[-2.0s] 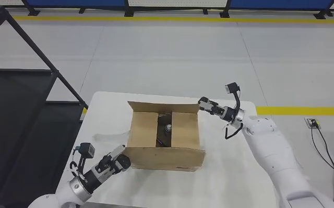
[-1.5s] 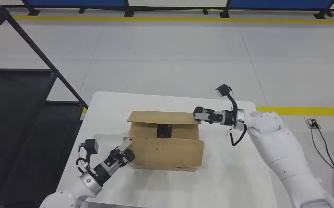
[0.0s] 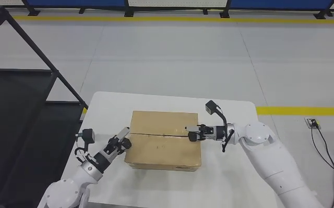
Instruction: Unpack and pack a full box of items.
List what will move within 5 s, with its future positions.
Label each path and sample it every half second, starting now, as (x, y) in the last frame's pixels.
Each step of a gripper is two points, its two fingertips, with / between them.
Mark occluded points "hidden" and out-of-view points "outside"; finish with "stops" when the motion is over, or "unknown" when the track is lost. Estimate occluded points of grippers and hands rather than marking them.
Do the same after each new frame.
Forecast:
clear tape strip: (111, 137) (111, 137) (111, 137) (111, 137) (108, 135) (98, 130) (88, 125) (94, 125) (109, 124) (125, 123) (140, 128)
robot's left gripper: (127, 141)/(128, 128) (107, 140)/(100, 126) (109, 149)/(100, 129) (116, 147)/(108, 125) (118, 138)/(106, 117) (106, 127)/(86, 110) (103, 122)/(84, 108) (116, 119)/(103, 105) (133, 121)/(132, 109) (143, 122)/(149, 112) (148, 123)/(157, 113)
robot's right gripper: (186, 127)/(190, 135) (188, 126)/(190, 134) (188, 126)/(190, 134) (188, 126)/(190, 134) (188, 126)/(190, 134) (188, 126)/(190, 134) (188, 126)/(190, 134) (188, 126)/(190, 134) (187, 127)/(190, 135) (187, 132)/(190, 138) (187, 135)/(190, 140)

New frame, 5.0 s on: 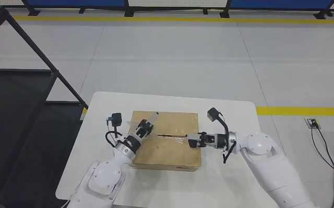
clear tape strip: (140, 128) (148, 129) (153, 130) (157, 131) (162, 132) (161, 131) (161, 130) stops
robot's left gripper: (148, 123)/(157, 113) (153, 124)/(166, 116) (159, 123)/(174, 116) (169, 124)/(185, 117) (179, 124)/(197, 117) (184, 123)/(200, 115) (146, 117)/(139, 109) (102, 131)/(83, 118) (127, 135)/(122, 121) (136, 125)/(140, 110) (145, 125)/(151, 110)
robot's right gripper: (187, 135)/(190, 140) (200, 140)/(199, 143) (210, 144)/(206, 147) (216, 146)/(211, 149) (221, 147)/(215, 150) (226, 144)/(219, 146) (211, 131)/(205, 133) (198, 129)/(196, 131) (203, 143)/(202, 141) (213, 146)/(204, 140) (218, 150)/(209, 144)

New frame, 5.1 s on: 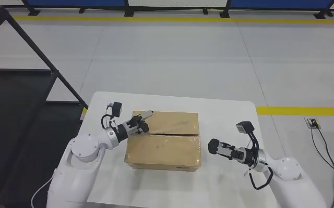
clear tape strip: (160, 129) (161, 132) (162, 133) (162, 134) stops
robot's left gripper: (146, 126)/(152, 111) (154, 129)/(162, 115) (163, 131)/(173, 118) (165, 131)/(175, 118) (166, 133)/(176, 120) (152, 128)/(156, 114) (112, 122)/(101, 106) (100, 128)/(84, 114) (96, 135)/(77, 122) (94, 140)/(74, 127) (96, 140)/(78, 126)
robot's right gripper: (218, 150)/(209, 144) (219, 149)/(209, 144) (221, 148)/(210, 144) (205, 141)/(195, 142) (178, 133)/(180, 137) (177, 127)/(181, 136) (164, 126)/(168, 137) (144, 127)/(152, 137) (126, 127)/(137, 136) (117, 128)/(129, 137) (126, 128)/(137, 136)

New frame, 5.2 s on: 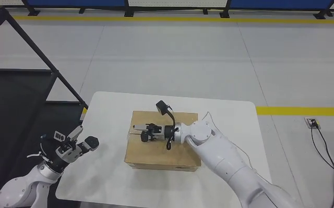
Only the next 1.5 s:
robot's right gripper: (134, 126)/(143, 135) (149, 125)/(156, 136) (168, 124)/(173, 136) (185, 123)/(188, 137)

